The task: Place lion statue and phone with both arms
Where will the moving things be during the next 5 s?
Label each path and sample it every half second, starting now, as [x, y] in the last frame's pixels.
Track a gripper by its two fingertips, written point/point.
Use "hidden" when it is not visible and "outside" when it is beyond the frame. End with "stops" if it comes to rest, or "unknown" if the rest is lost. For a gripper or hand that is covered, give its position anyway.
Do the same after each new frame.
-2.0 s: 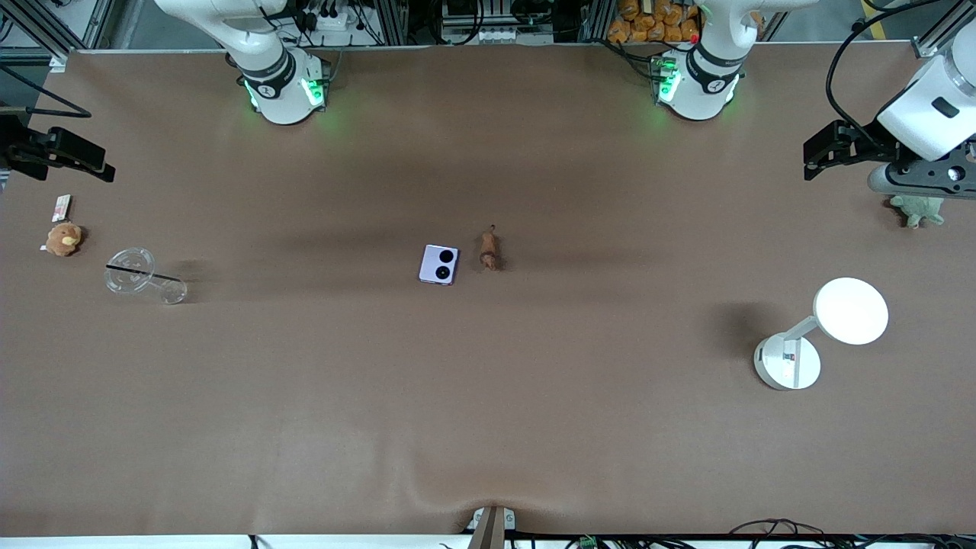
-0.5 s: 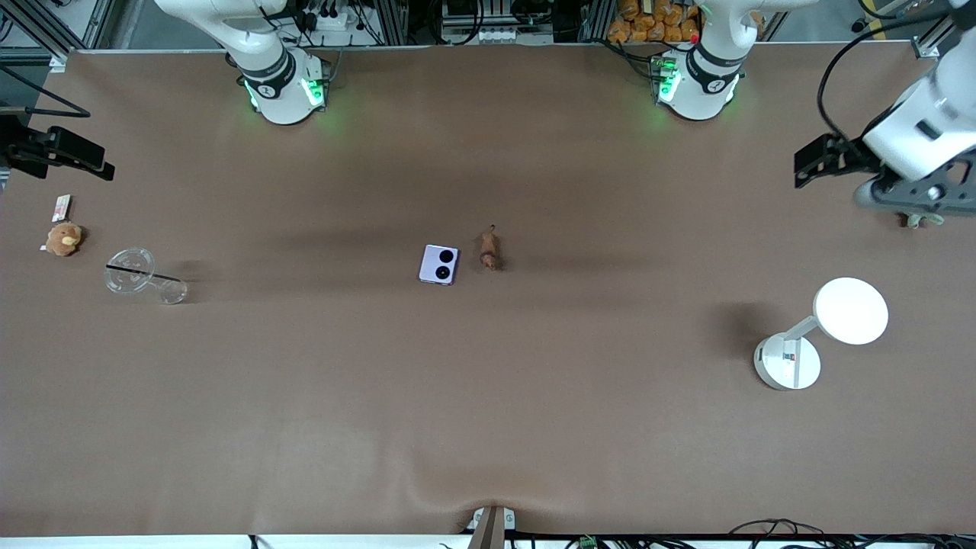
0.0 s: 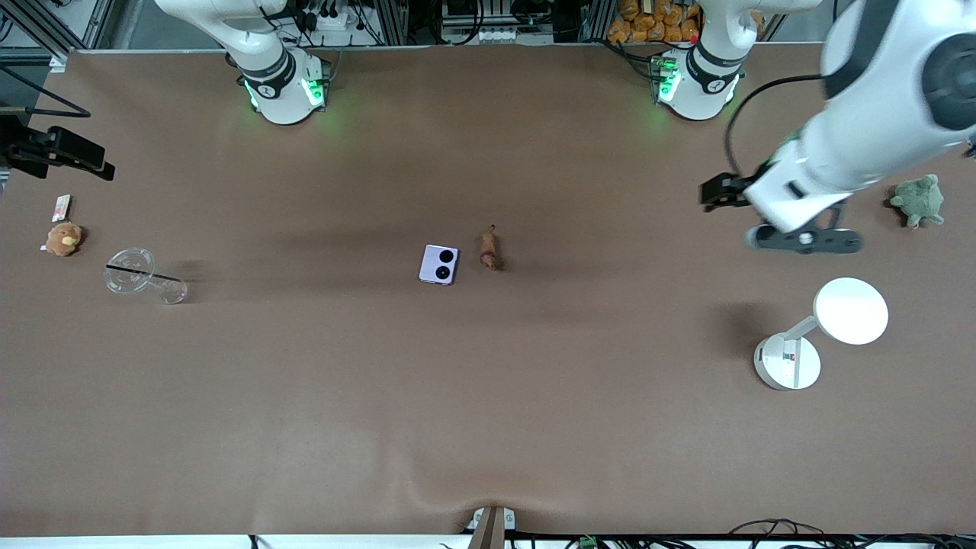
brown lion statue: [490, 249] [490, 249] [490, 249] [490, 249] hidden hidden hidden hidden hidden [705, 335] [701, 329]
robot's left gripper: [705, 210]/[763, 213] [612, 226]/[667, 226] [530, 232]/[579, 227] [478, 243]/[521, 235] [470, 251]/[509, 244] [475, 257]/[501, 250] [479, 266]/[494, 261] [557, 314]/[574, 305] [681, 357]/[697, 348] [699, 354]/[716, 348] [692, 340]/[709, 338]
robot's right gripper: [50, 173]/[111, 174] [50, 173]/[112, 174] [51, 172]/[112, 174] [51, 172]/[113, 174] [60, 180]/[120, 182] [119, 213]/[174, 211] [219, 235]/[268, 232] [309, 234]/[357, 237] [389, 244]/[432, 247] [412, 259]/[451, 260] [417, 261]/[455, 262]

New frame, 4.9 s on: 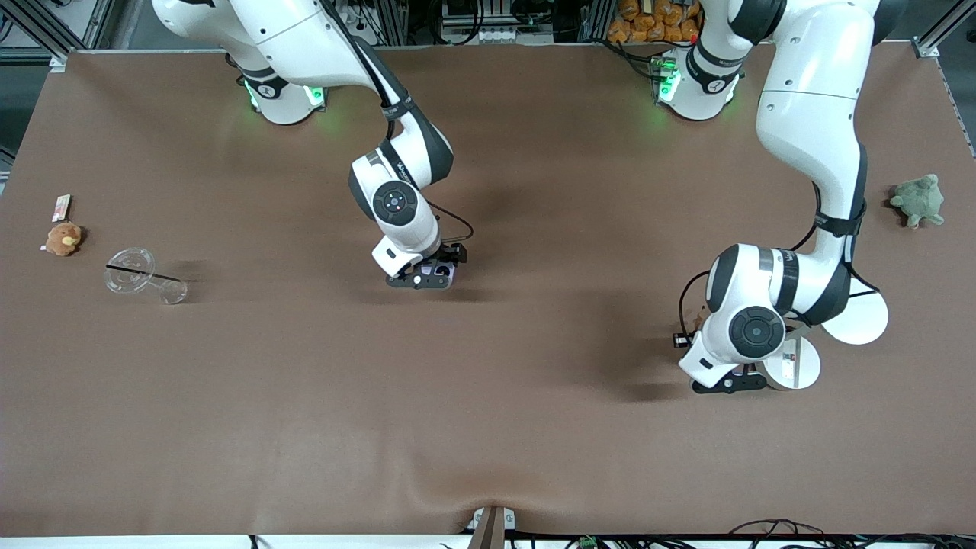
lavender folded phone: [439, 264] [439, 264] [439, 264] [439, 264] [409, 271] [332, 285] [271, 291] [256, 290] [241, 289] stops
robot's left gripper: [692, 342]/[710, 340] [687, 336]/[712, 334] [684, 340]/[728, 336] [738, 328]/[786, 319] [755, 287]/[804, 280] [787, 264]/[840, 260] [815, 224]/[875, 224] [841, 201]/[906, 205] [803, 190]/[868, 193] [816, 186]/[882, 188] [816, 186]/[882, 188]
robot's right gripper: [416, 262]/[454, 263] [417, 261]/[455, 262] [418, 264]/[455, 265] [422, 264]/[454, 265] [400, 259]/[433, 262] [304, 286]/[339, 290] [243, 287]/[278, 291] [218, 286]/[251, 288] [221, 286]/[253, 287] [218, 287]/[255, 288] [176, 293]/[220, 294]

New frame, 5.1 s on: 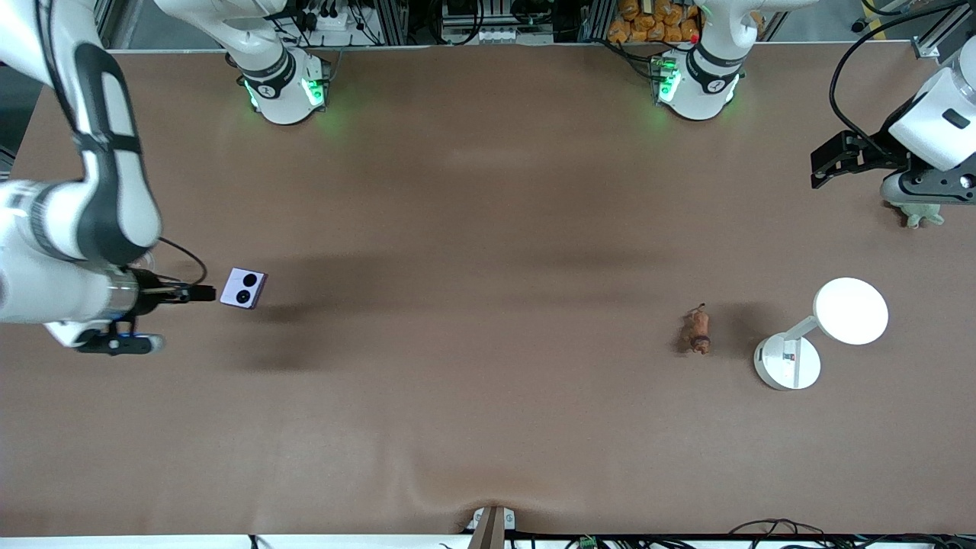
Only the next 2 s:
robot's right gripper: [167, 294]/[212, 295] [101, 293]/[154, 290] [42, 246]/[101, 241] [23, 188]/[80, 196] [52, 166]/[111, 174]

